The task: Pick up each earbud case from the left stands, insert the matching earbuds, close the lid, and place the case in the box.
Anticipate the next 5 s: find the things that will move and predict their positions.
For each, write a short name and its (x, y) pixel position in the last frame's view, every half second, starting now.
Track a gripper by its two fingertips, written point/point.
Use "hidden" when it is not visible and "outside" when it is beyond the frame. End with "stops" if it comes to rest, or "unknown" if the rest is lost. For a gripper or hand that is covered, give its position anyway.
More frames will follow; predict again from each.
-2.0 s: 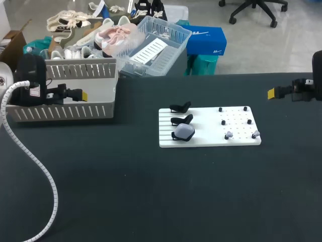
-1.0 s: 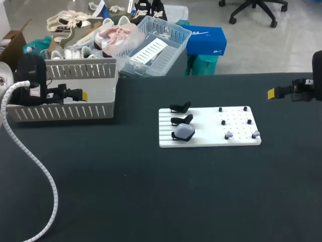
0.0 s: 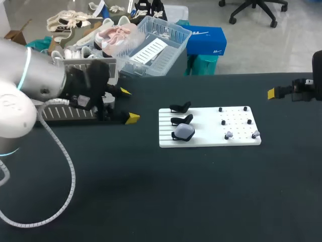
robot's left gripper: (129, 98)/(137, 118) (148, 111)/(149, 137) (161, 117)/(166, 141) (168, 120)/(174, 143) (172, 119)/(178, 141) (175, 120)/(181, 141) (178, 125)/(183, 141) (179, 128)/(183, 138) (179, 128)/(182, 138) stops

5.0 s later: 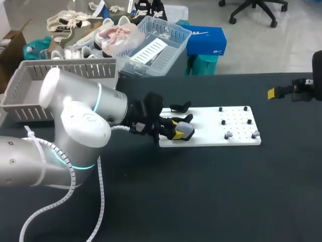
lavender earbud case: (184, 130) (184, 129) (184, 127) (186, 119) (192, 109) (196, 106) (200, 105) (203, 104) (204, 104) (205, 106) (206, 107)
robot's left gripper: (179, 129)/(182, 136) (180, 129)/(182, 135) (180, 128)/(182, 133) (181, 120)/(183, 126) (188, 110)/(190, 116) (191, 105)/(193, 112) (197, 104)/(199, 111) (200, 102)/(202, 109) (200, 104)/(202, 111) (200, 106)/(202, 114) (201, 107)/(203, 115)
robot's right gripper: (270, 96)/(292, 98) (270, 96)/(292, 98) (270, 96)/(292, 98) (270, 96)/(292, 98) (262, 98)/(283, 98) (238, 103)/(258, 99) (218, 107)/(236, 101) (211, 110)/(226, 105) (209, 109)/(224, 104) (210, 108)/(225, 103) (213, 104)/(228, 99)

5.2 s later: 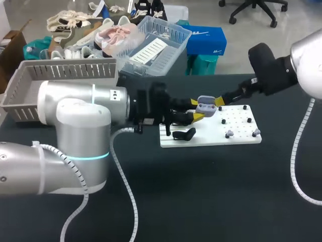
lavender earbud case: (206, 106) (206, 103) (207, 101) stops
robot's left gripper: (202, 108)/(203, 116) (200, 103)/(202, 111) (203, 101)/(204, 108) stops
robot's right gripper: (217, 104)/(233, 98) (230, 112)/(248, 108) (234, 113)/(254, 111) (239, 122)/(259, 119) (252, 127)/(273, 117) (262, 130)/(284, 114) (258, 136)/(279, 121) (250, 142)/(272, 129) (252, 141)/(267, 132) (254, 137)/(264, 132) (253, 136)/(262, 132)

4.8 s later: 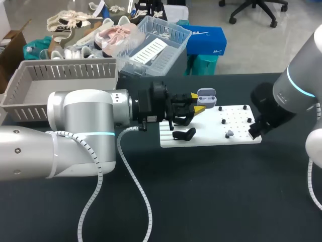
robot's right gripper: (253, 137)/(263, 132) (253, 137)/(262, 133) (253, 138)/(263, 134) (253, 137)/(263, 133) (255, 136)/(261, 134) (254, 136)/(262, 133) (254, 136)/(261, 134) (254, 135)/(261, 134) (256, 135)/(260, 134) (255, 133)/(259, 132) (251, 126)/(255, 124)

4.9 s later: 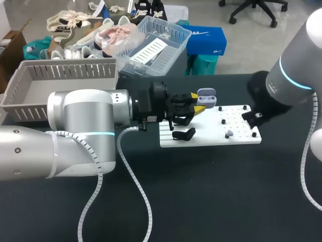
lavender earbud: hidden hidden hidden hidden (255, 126) (246, 120) (235, 105) (225, 94) (218, 92) (214, 93) (212, 93)
robot's right gripper: (252, 126)/(256, 125) (249, 126)/(253, 124) (249, 126)/(253, 124) (253, 128)/(257, 127) (254, 130)/(260, 131) (244, 124)/(249, 127) (233, 104)/(238, 107) (225, 96)/(230, 98) (218, 92)/(222, 94) (213, 93)/(218, 95) (212, 93)/(217, 95)

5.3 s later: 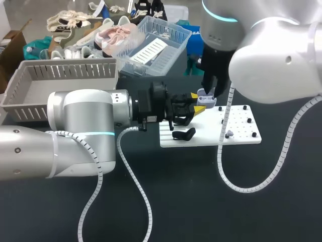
robot's right gripper: (212, 93)/(216, 96) (212, 95)/(217, 97) (212, 96)/(216, 98) (212, 97)/(216, 99) (210, 98)/(215, 100) (209, 100)/(214, 102) (204, 95)/(215, 100) (208, 105)/(219, 109) (223, 127)/(233, 130) (231, 134)/(239, 137) (231, 134)/(239, 138)

